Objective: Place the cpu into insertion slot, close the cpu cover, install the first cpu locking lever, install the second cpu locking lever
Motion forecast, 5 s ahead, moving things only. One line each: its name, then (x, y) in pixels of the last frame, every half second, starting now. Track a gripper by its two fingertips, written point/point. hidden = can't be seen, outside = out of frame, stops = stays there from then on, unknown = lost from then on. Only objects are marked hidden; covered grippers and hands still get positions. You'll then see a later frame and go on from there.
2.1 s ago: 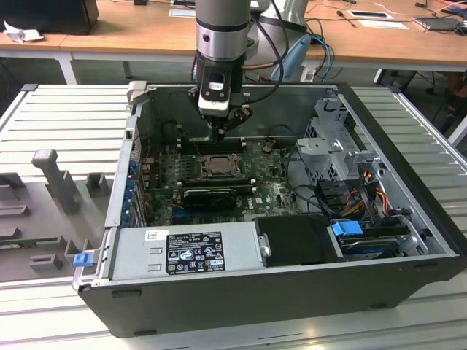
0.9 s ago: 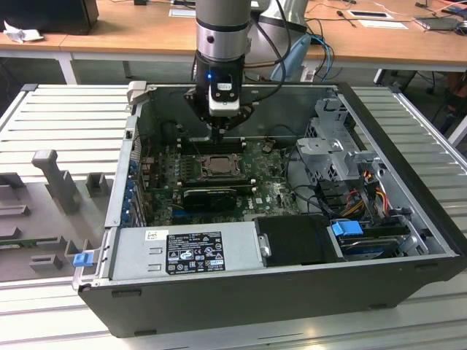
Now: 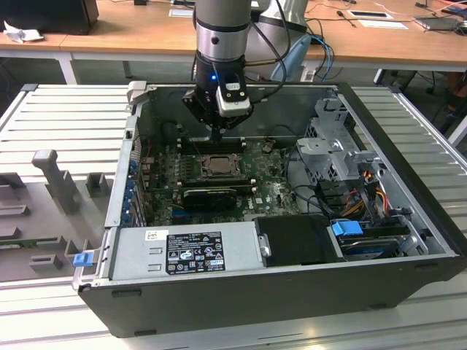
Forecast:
gripper: (217, 150)/(216, 150) (216, 150)/(216, 150) (216, 150)/(216, 150) (216, 151)/(215, 151) (215, 151)/(215, 151) (213, 152)/(212, 152) (202, 152)/(201, 152) (192, 151)/(191, 151) (187, 153)/(186, 153) (184, 153)/(184, 153) (182, 152)/(182, 152)

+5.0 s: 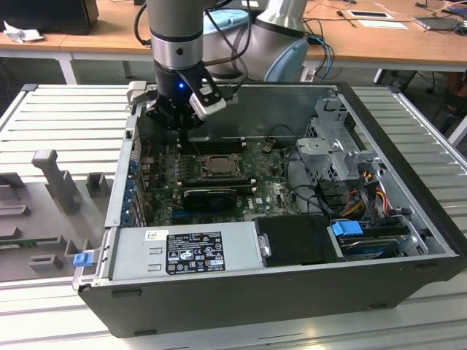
first metal cpu locking lever: (194, 144) (194, 144) (195, 144) (196, 144) (202, 144) (209, 146) (216, 148) stops
gripper: (182, 152)/(182, 152) (181, 149)/(181, 149) (182, 149)/(181, 149) (186, 148)/(186, 148) (194, 148)/(194, 148) (205, 147)/(205, 147) (212, 147)/(211, 147) (212, 147)/(212, 147) (215, 151)/(215, 151) stops

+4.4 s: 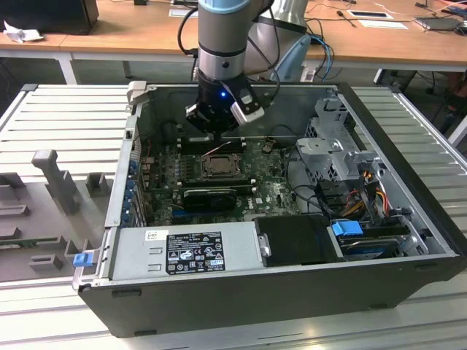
gripper: (216, 153)/(216, 153) (216, 152)/(216, 152) (218, 152)/(217, 152) (221, 153)/(221, 153) (223, 156)/(222, 156) (223, 156)/(223, 156) (224, 156)/(224, 156) (226, 157)/(226, 157) stops

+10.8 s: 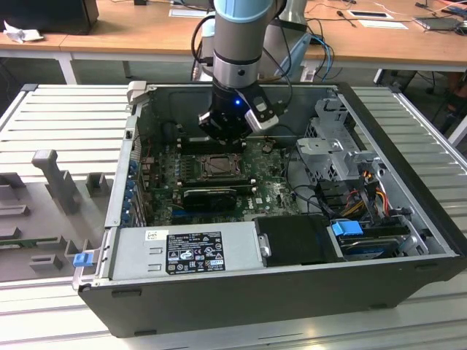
gripper: (228, 160)/(228, 160) (229, 158)/(228, 158) (229, 154)/(229, 154) (229, 155)/(229, 155) (229, 157)/(229, 157) (230, 160)/(230, 160) (232, 168)/(231, 168) (233, 174)/(232, 174) (230, 176)/(230, 176) (228, 179)/(227, 179) (216, 180)/(216, 180)

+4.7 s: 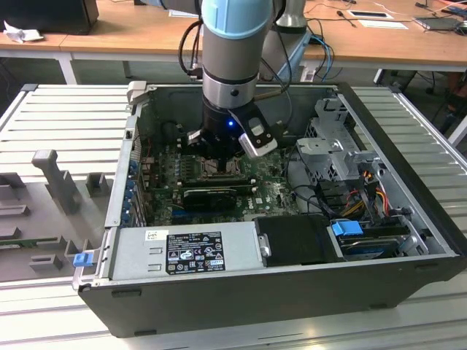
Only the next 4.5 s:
gripper: (224, 180)/(224, 180) (214, 181)/(214, 181) (214, 185)/(213, 185) (212, 188)/(212, 188) (209, 186)/(209, 186) (206, 186)/(205, 186) (206, 188)/(205, 188) (204, 188)/(204, 188) stops

